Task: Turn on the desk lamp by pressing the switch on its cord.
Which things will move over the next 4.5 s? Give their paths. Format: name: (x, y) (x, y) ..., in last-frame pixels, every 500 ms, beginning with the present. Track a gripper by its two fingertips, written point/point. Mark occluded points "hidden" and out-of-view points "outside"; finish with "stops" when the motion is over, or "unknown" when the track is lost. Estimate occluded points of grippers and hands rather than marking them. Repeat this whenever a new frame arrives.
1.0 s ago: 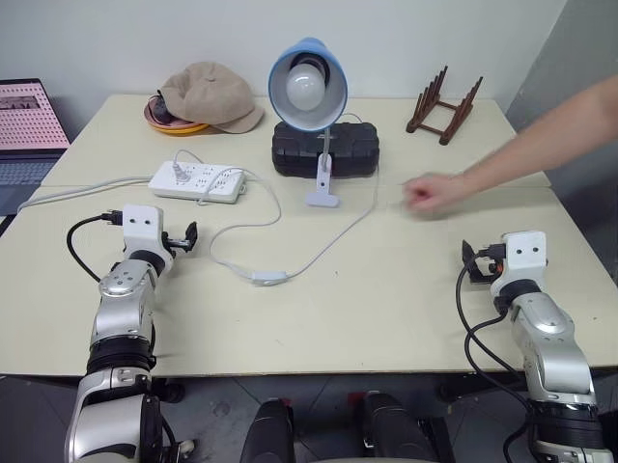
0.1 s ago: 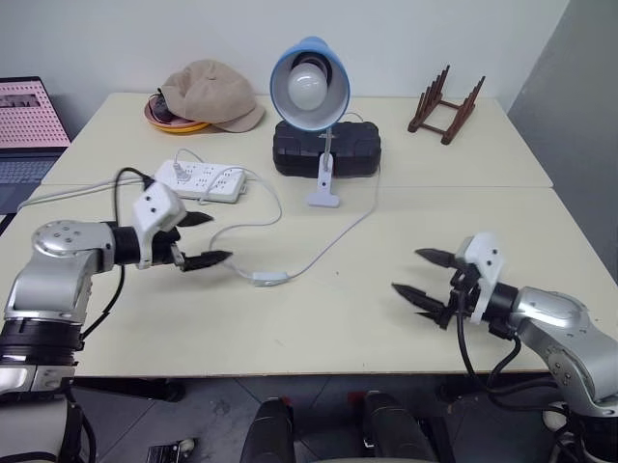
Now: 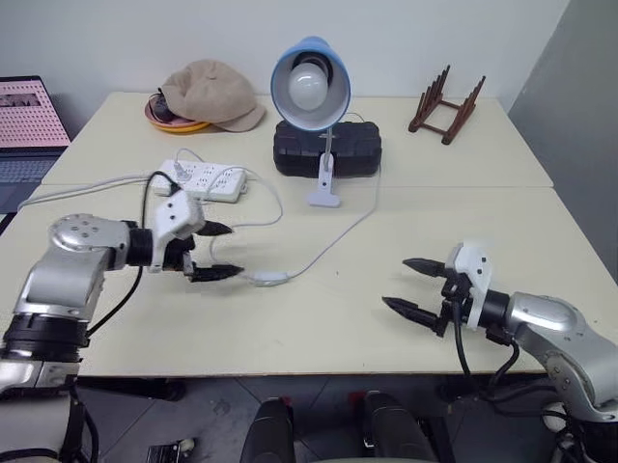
white inline cord switch: (269, 278) (269, 278) (269, 278) (301, 243) (365, 210) (374, 219) (377, 220) (371, 220) (350, 234) (332, 249)
left gripper: (244, 269)/(234, 231) (260, 297)/(267, 257) (259, 286)/(264, 271) (294, 253)/(292, 241) (362, 223)/(354, 223) (370, 233)/(362, 231) (372, 234)/(364, 232) (367, 236)/(359, 233) (346, 246)/(340, 241) (327, 258)/(323, 251)
right gripper: (381, 297)/(402, 261) (368, 314)/(391, 280) (351, 338)/(370, 292) (351, 324)/(373, 288) (364, 227)/(373, 238) (369, 211)/(377, 230) (368, 217)/(377, 228) (365, 233)/(374, 239) (369, 272)/(385, 263) (380, 300)/(410, 270)

